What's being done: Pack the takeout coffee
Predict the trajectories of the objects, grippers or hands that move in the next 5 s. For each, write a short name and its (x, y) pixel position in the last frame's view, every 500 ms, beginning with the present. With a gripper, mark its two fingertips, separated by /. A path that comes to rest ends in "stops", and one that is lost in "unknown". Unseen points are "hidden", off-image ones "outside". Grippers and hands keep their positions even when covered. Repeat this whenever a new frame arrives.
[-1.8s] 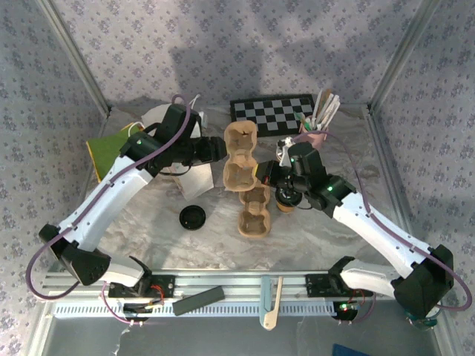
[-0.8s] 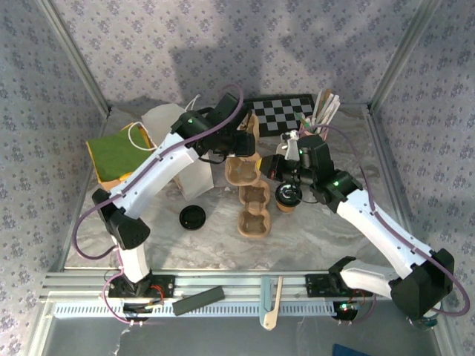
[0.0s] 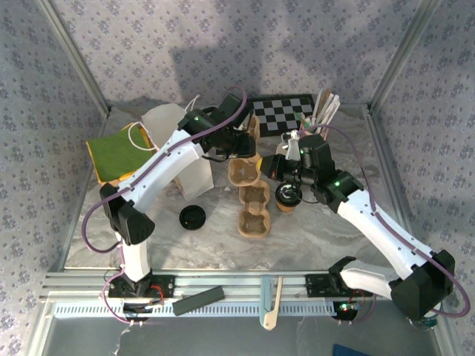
brown pulp cup carrier: (244, 151) (245, 151) (246, 151) (246, 152) (242, 157) (237, 163) (235, 171) (236, 173) (238, 171) (239, 167) (238, 164)
robot's left gripper: (239, 152)/(250, 152) (241, 154)/(251, 153) (238, 154)/(251, 152) (242, 154)/(251, 153) (239, 154)/(247, 153) (236, 163)/(244, 163) (233, 170)/(241, 169) (235, 171)/(243, 170) (230, 169)/(243, 167) (219, 162)/(243, 156) (222, 166)/(249, 159)
robot's right gripper: (259, 164)/(259, 164) (260, 166)/(260, 166) (260, 165)/(260, 165) (260, 166)/(260, 166) (263, 161)/(276, 166) (259, 166)/(272, 173) (250, 172)/(257, 180) (247, 175)/(251, 180) (251, 180)/(251, 180) (253, 175)/(253, 175) (251, 174)/(251, 174)

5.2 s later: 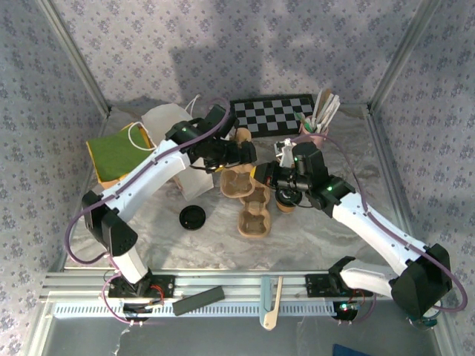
brown pulp cup carrier: (238, 164) (238, 164) (238, 162) (236, 152) (224, 138) (201, 128) (176, 123) (174, 122) (172, 126) (173, 137) (178, 157)
robot's left gripper: (224, 166)/(250, 159) (226, 167)/(250, 161) (227, 166)/(249, 161) (226, 159)/(248, 153) (215, 138)/(238, 132) (180, 131)/(204, 124) (155, 124)/(177, 113) (160, 123)/(181, 112) (157, 128)/(178, 118) (163, 141)/(183, 132) (161, 140)/(181, 130)
robot's right gripper: (251, 174)/(251, 174) (251, 174)/(251, 174) (249, 172)/(255, 175) (263, 163)/(280, 172) (280, 157)/(296, 168) (277, 159)/(293, 169) (277, 161)/(292, 172) (278, 163)/(294, 172) stops

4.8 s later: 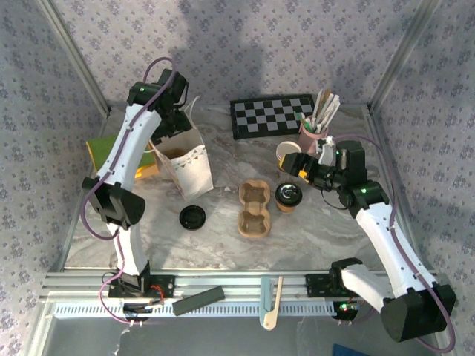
robot's left gripper: (162, 140)/(181, 131) (162, 137)/(182, 127) (164, 139)/(185, 128) (165, 142)/(187, 131) (165, 142)/(188, 130) (166, 125)/(195, 110) (213, 137)/(244, 132) (225, 157)/(255, 156) (196, 148)/(227, 145) (137, 148)/(161, 138) (153, 159)/(170, 150)
robot's right gripper: (281, 162)/(297, 171) (281, 162)/(297, 172) (281, 162)/(298, 172) (281, 163)/(297, 173) (280, 163)/(297, 173) (285, 159)/(305, 168) (300, 162)/(324, 173) (298, 189)/(322, 196) (283, 188)/(308, 191) (280, 183)/(306, 186) (280, 182)/(306, 185)

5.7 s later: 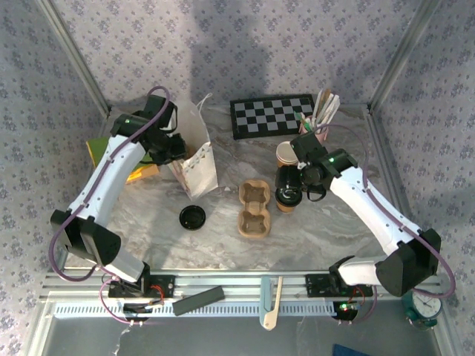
brown pulp cup carrier: (189, 159) (217, 168) (223, 179) (225, 185) (221, 186) (214, 188) (210, 190) stops
white paper bag with handles: (189, 151) (219, 159) (223, 170) (223, 175) (217, 176) (211, 178) (208, 179) stops
black plastic lid: (192, 217) (192, 217) (192, 219) (191, 220) (191, 220) (181, 221) (174, 222) stops
robot's left gripper: (178, 157)/(182, 156) (199, 160)/(203, 158) (203, 175)/(207, 173) (208, 182)/(212, 178) (193, 185)/(212, 169) (185, 176)/(209, 159) (190, 177)/(215, 161) (176, 180)/(204, 166) (173, 187)/(201, 173) (133, 187)/(157, 166) (121, 199)/(143, 174)
robot's right gripper: (281, 183)/(307, 186) (283, 184)/(308, 188) (283, 185)/(308, 189) (280, 187)/(304, 189) (279, 192)/(302, 193) stops

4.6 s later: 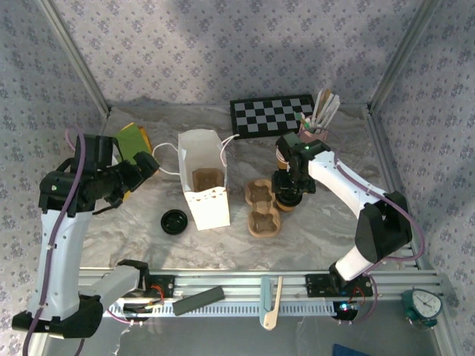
coffee cup with black lid: (288, 197) (288, 197) (288, 197) (287, 197) (287, 196) (287, 196) (287, 196) (288, 196) (288, 191) (287, 173) (275, 156)
robot's left gripper: (130, 190)/(154, 168) (119, 202)/(140, 177) (135, 216)/(152, 192) (137, 212)/(155, 188) (138, 212)/(156, 187) (139, 212)/(156, 187) (139, 212)/(156, 187) (139, 212)/(156, 187) (144, 210)/(161, 186) (160, 214)/(178, 193) (179, 219)/(197, 201)
robot's right gripper: (278, 191)/(301, 191) (278, 193)/(300, 193) (278, 193)/(299, 193) (278, 194)/(299, 194) (277, 193)/(299, 192) (277, 193)/(299, 193) (278, 193)/(298, 193) (278, 194)/(298, 193) (280, 189)/(299, 189) (281, 167)/(302, 167) (272, 155)/(294, 153)

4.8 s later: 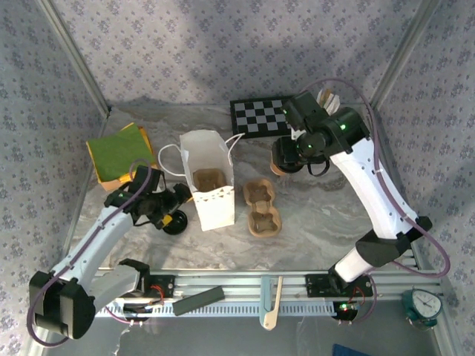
brown pulp cup carrier: (212, 190) (218, 191) (220, 191) (222, 191) (220, 191) (220, 191) (220, 191) (221, 192) (225, 194) (231, 198) (238, 202)
brown pulp cup carrier: (262, 208) (262, 208) (262, 208) (263, 208) (263, 208) (263, 208) (263, 208) (263, 208) (266, 208) (272, 210) (279, 212)
white paper bag with handles: (209, 179) (215, 179) (217, 179) (219, 179) (217, 179) (218, 179) (218, 179) (219, 180) (222, 183) (229, 189) (236, 195)
coffee cup with black lid: (286, 160) (258, 151) (249, 158) (235, 171) (224, 174) (221, 174) (222, 176) (225, 179) (231, 183) (241, 189) (252, 195)
robot's left gripper: (172, 217)/(190, 198) (183, 219)/(201, 201) (186, 219)/(205, 202) (187, 218)/(206, 201) (176, 213)/(195, 195) (176, 213)/(195, 195) (157, 205)/(174, 185) (162, 195)/(179, 176) (168, 196)/(185, 177) (171, 196)/(189, 178) (173, 196)/(191, 179)
robot's right gripper: (280, 158)/(301, 157) (257, 148)/(278, 145) (247, 156)/(268, 152) (231, 167)/(251, 162) (218, 171)/(237, 166) (214, 169)/(233, 164) (215, 174)/(234, 169) (216, 176)/(234, 171) (228, 185)/(245, 179) (238, 193)/(256, 186) (247, 198)/(265, 191)

